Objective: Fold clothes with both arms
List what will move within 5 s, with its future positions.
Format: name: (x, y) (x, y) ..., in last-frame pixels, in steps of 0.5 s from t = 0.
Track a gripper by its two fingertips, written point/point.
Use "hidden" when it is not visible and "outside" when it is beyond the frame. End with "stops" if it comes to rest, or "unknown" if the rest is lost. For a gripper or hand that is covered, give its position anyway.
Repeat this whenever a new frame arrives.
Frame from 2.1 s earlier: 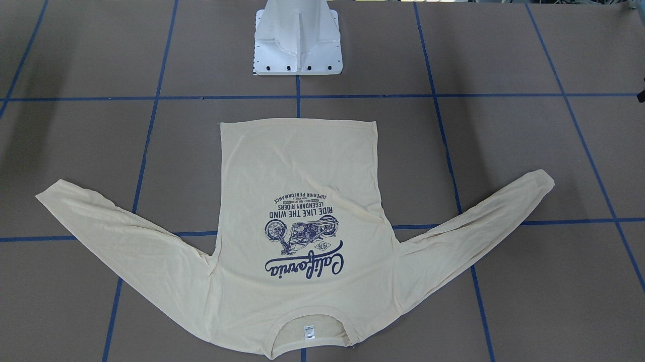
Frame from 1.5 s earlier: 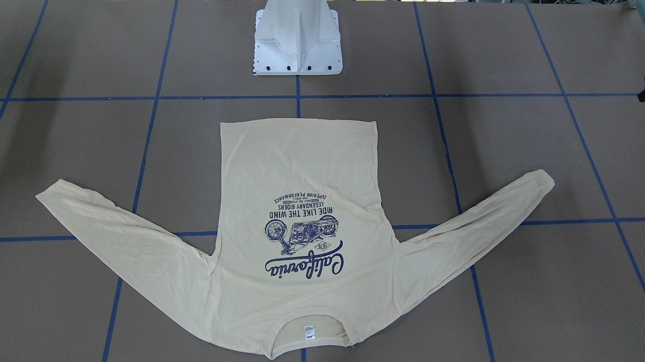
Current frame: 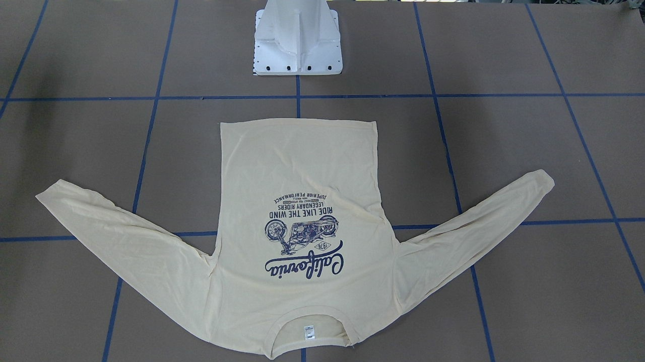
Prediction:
cream long-sleeved printed shirt: (293, 243) (293, 243) (293, 243) (293, 243) (293, 243) (293, 243) (293, 243) (295, 243) (299, 244) (304, 244) (310, 244)
robot's right gripper: outside (33, 175)/outside (46, 189)/(18, 194) (52, 195)/(32, 198) (51, 198)/(32, 201) (45, 195)/(36, 197) (43, 195)/(42, 195) (48, 195)/(47, 195) (67, 187)/(66, 187) (149, 198)/(148, 198) (286, 214)/(285, 214)

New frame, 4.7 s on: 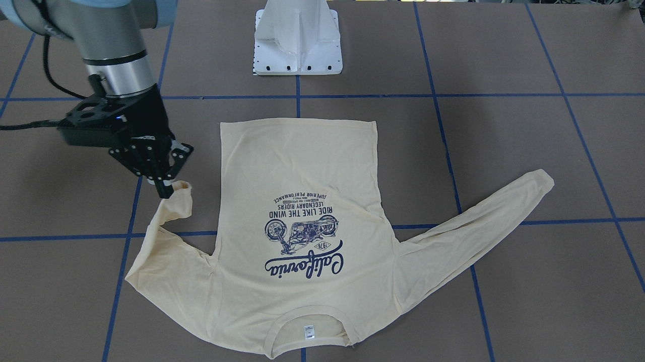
cream long-sleeved printed shirt: (305, 244) (312, 244) (319, 243) (326, 242) stops
robot's left gripper: outside outside outside outside outside/(642, 121) outside/(617, 131) (612, 163)/(571, 150) (584, 178)/(549, 167) (560, 177)/(534, 170) stops
robot's right gripper: (198, 199)/(197, 199) (351, 221)/(351, 221) (439, 211)/(419, 204) (466, 207)/(412, 191) (380, 206)/(328, 194) (218, 190)/(166, 189) (86, 164)/(32, 171) (18, 149)/outside (12, 147)/outside stops

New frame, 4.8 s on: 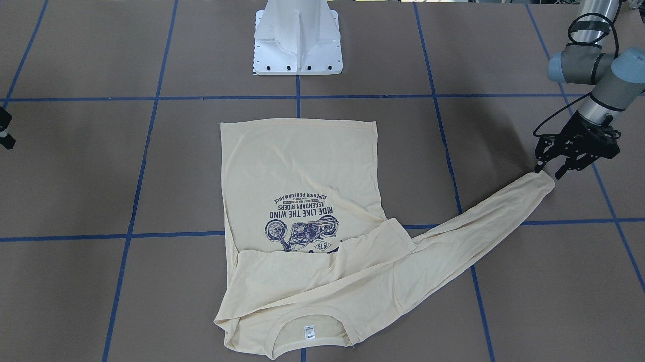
cream long-sleeved printed shirt: (326, 242) (326, 242) (326, 242) (326, 242) (325, 243) (323, 244) (320, 244) (316, 243) (312, 241) stops
robot's left gripper: (556, 177)/(536, 171) (552, 177)/(535, 172) (547, 178)/(534, 174) (538, 175)/(537, 175) (525, 171)/(525, 171) (496, 197)/(495, 197) (420, 219)/(420, 219) (288, 218)/(287, 218) (242, 204)/(223, 204) (267, 190)/(225, 187) (338, 156)/(302, 150)
robot's right gripper: (12, 147)/outside (12, 147)/outside (12, 148)/outside (12, 148)/outside (13, 148)/outside (12, 148)/outside (12, 148)/outside (12, 149)/outside (12, 149)/outside (54, 150)/(8, 155) (148, 131)/(107, 133)

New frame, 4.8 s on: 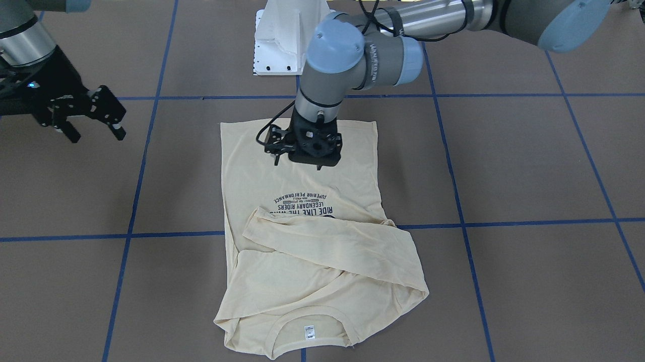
robot's left gripper: (314, 170)/(275, 165) (368, 135)/(333, 129) (378, 126)/(348, 123) (382, 128)/(360, 126) (383, 128)/(366, 127) (381, 129)/(368, 128) (373, 125)/(369, 125) (368, 122)/(367, 122) (365, 118)/(365, 118) stops
robot's right gripper: (120, 139)/(78, 141) (186, 120)/(149, 120) (200, 115)/(164, 114) (200, 114)/(165, 114) (200, 115)/(165, 114) (200, 115)/(164, 114) (200, 114)/(165, 113) (214, 113)/(181, 112) (224, 117)/(209, 117) (232, 124)/(219, 124) (228, 128)/(215, 128)

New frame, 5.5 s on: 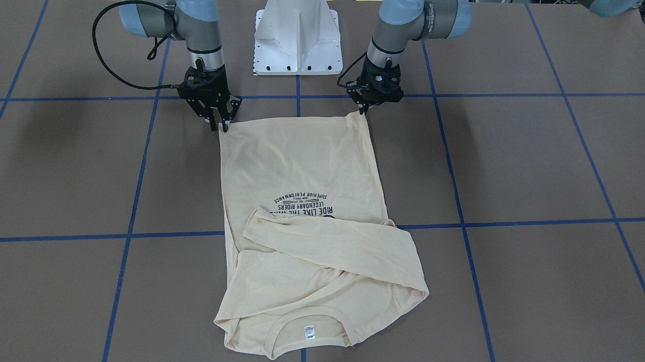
cream long-sleeved printed shirt: (310, 239) (307, 215) (304, 191) (304, 175) (306, 169) (308, 165) (309, 171) stops
robot's left gripper: (363, 113)/(363, 113) (363, 112)/(362, 112) (359, 84)/(358, 84) (366, 7)/(365, 7) (368, 54)/(367, 54) (394, 105)/(394, 105) (393, 161)/(392, 161) (396, 182)/(395, 182) (409, 162)/(379, 160) (388, 126)/(356, 124) (379, 122)/(354, 121)
robot's right gripper: (226, 131)/(215, 130) (223, 130)/(223, 130) (213, 104)/(212, 104) (186, 29)/(185, 29) (218, 74)/(217, 74) (216, 136)/(216, 136) (228, 196)/(228, 196) (232, 214)/(231, 214) (234, 210)/(207, 207) (225, 200)/(186, 197) (224, 200)/(185, 197)

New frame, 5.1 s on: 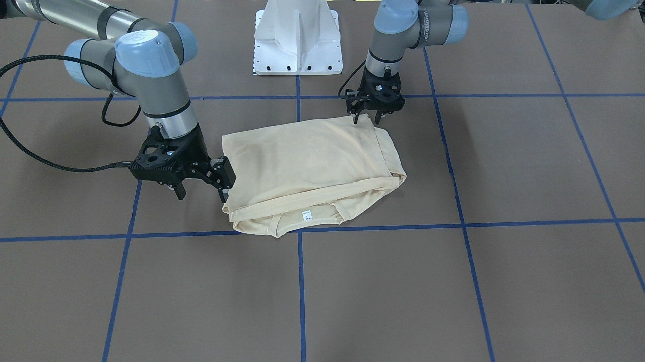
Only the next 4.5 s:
cream long-sleeved printed shirt: (310, 174) (312, 174) (314, 175) (335, 190) (369, 219) (381, 243) stops
robot's left gripper: (377, 123)/(356, 122) (370, 122)/(355, 121) (363, 122)/(362, 122) (403, 158)/(402, 158) (445, 257)/(444, 257) (455, 306)/(435, 302) (469, 280)/(427, 267) (471, 273)/(429, 259) stops
robot's right gripper: (224, 200)/(185, 197) (224, 200)/(185, 198) (225, 200)/(186, 198) (225, 201)/(186, 198) (227, 201)/(188, 199) (231, 201)/(193, 198) (287, 212)/(250, 205) (334, 203)/(303, 195) (329, 197)/(313, 193) (325, 193)/(310, 189)

